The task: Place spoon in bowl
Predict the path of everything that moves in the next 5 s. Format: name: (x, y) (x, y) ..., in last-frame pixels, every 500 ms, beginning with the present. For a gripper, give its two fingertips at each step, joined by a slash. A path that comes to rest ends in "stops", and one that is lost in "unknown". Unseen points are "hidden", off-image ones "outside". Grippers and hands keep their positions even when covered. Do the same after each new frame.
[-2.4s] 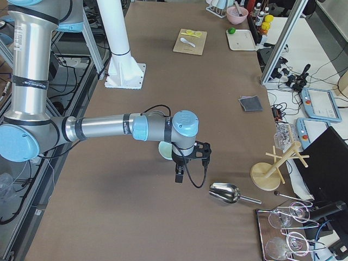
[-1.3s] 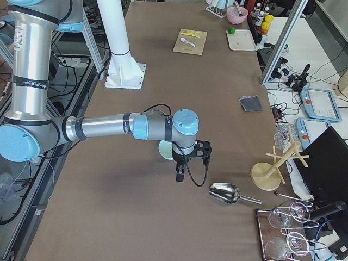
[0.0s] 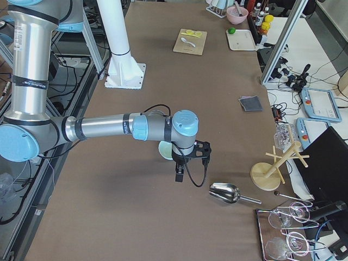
light green bowl: (170, 149) (170, 149) (170, 149) (170, 149) (170, 149) (170, 149) (170, 149) (170, 149) (172, 144) (176, 135) (180, 125)
robot's left gripper: outside outside outside outside/(198, 4) (203, 9)/(201, 13) (205, 11)/(202, 15) stops
robot's right gripper: (181, 160)/(179, 179) (181, 160)/(179, 178) (182, 158)/(181, 177) (185, 150)/(184, 168) (183, 146)/(184, 164) (180, 152)/(184, 169) (180, 149)/(182, 165) (176, 151)/(179, 167) (173, 150)/(176, 165) (173, 156)/(174, 159) (179, 140)/(179, 141)

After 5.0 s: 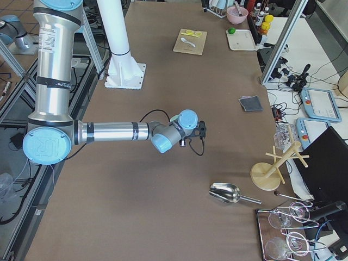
light green bowl: (180, 125) (188, 101) (195, 78) (196, 73) (194, 73) hidden hidden hidden hidden hidden hidden
robot's left gripper: (205, 11)/(203, 15) (207, 14)/(204, 17) (207, 22)/(204, 25) (206, 25)/(202, 28) (205, 27)/(201, 30) (202, 35)/(197, 38) (195, 40)/(190, 44) (191, 42)/(186, 46) (189, 44)/(186, 47) (187, 46)/(186, 46) (188, 47)/(188, 48)
robot's right gripper: (180, 139)/(180, 140) (194, 104)/(194, 105) (196, 81)/(196, 81) (193, 76)/(193, 77) (192, 78)/(192, 78) (195, 70)/(194, 76) (201, 72)/(202, 83) (205, 78)/(206, 89) (206, 78)/(207, 90) (206, 79)/(207, 91) (206, 84)/(207, 96)

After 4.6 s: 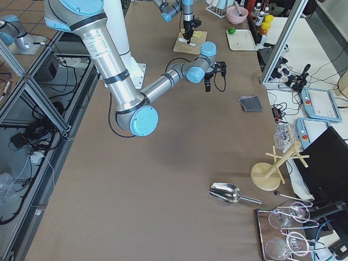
white spoon: (186, 42) (191, 46) (195, 54) (198, 64) hidden hidden hidden (198, 73) stops
robot's left gripper: (187, 46)/(186, 46) (190, 49)/(190, 49) (198, 57)/(198, 57) (199, 70)/(199, 70) (197, 71)/(197, 71) (202, 62)/(199, 65) (208, 37)/(203, 41) (212, 7)/(208, 12) outside outside outside
robot's right gripper: (206, 79)/(207, 91) (206, 87)/(206, 99) (208, 99)/(208, 112) (208, 102)/(208, 115) (207, 101)/(207, 114) (207, 100)/(206, 113) (203, 116)/(204, 131) (191, 148)/(192, 166) (178, 164)/(177, 183) (182, 160)/(181, 180) (182, 160)/(180, 180)

